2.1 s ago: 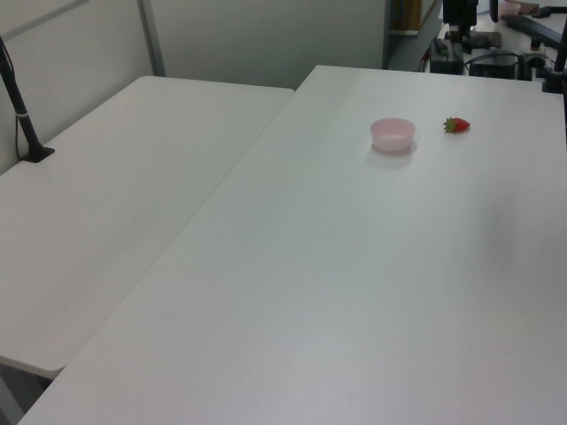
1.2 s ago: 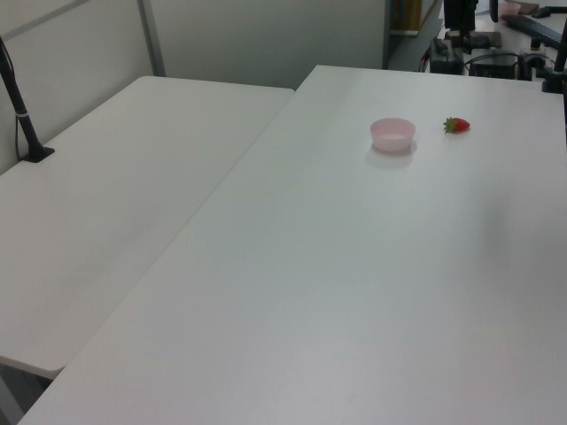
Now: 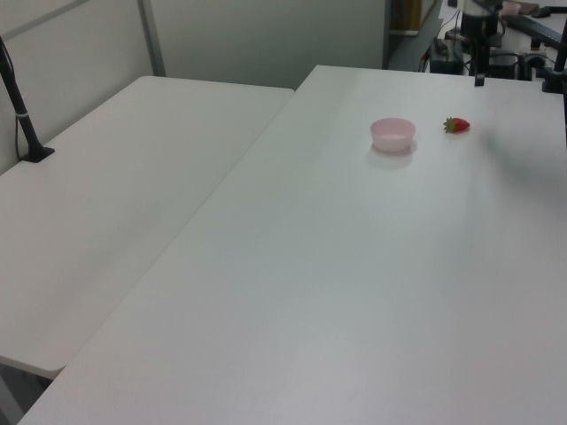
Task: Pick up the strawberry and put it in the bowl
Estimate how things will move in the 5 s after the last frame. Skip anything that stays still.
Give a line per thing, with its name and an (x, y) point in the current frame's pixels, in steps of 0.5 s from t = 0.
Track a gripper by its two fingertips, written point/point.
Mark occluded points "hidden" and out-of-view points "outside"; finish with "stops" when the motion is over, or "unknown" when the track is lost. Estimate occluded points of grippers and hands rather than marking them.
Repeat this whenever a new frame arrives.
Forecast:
red strawberry: (457, 126) (457, 126) (457, 126) (458, 126) (458, 127) (458, 127) (458, 127) (458, 127) (458, 127) (455, 121) (430, 103)
gripper: (475, 71)/(479, 85) (467, 103)/(474, 117) (453, 118)/(458, 132) (449, 125)/(452, 135) (453, 120)/(457, 132) (455, 124)/(458, 134) (458, 121)/(460, 130) (458, 120)/(461, 129) (458, 124)/(461, 132) (457, 121)/(459, 128) (426, 95)/(423, 104)

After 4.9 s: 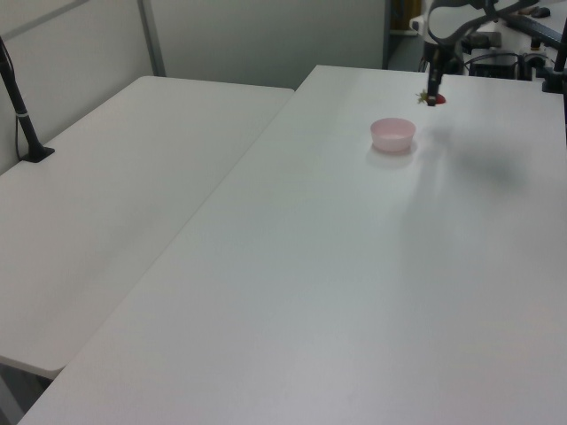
red strawberry: (432, 98) (420, 120) (427, 120) (427, 120) (427, 120) (427, 120) (427, 120) (423, 104) (402, 107) (388, 128) (392, 135)
gripper: (434, 97)/(432, 106) (400, 107)/(395, 117) (415, 95)/(408, 107) (441, 91)/(434, 102) (444, 114)/(436, 125) (436, 115)/(426, 127) (432, 121)/(423, 130) (428, 116)/(421, 122) (403, 102)/(396, 109) (392, 108)/(379, 120) (395, 88)/(376, 103)

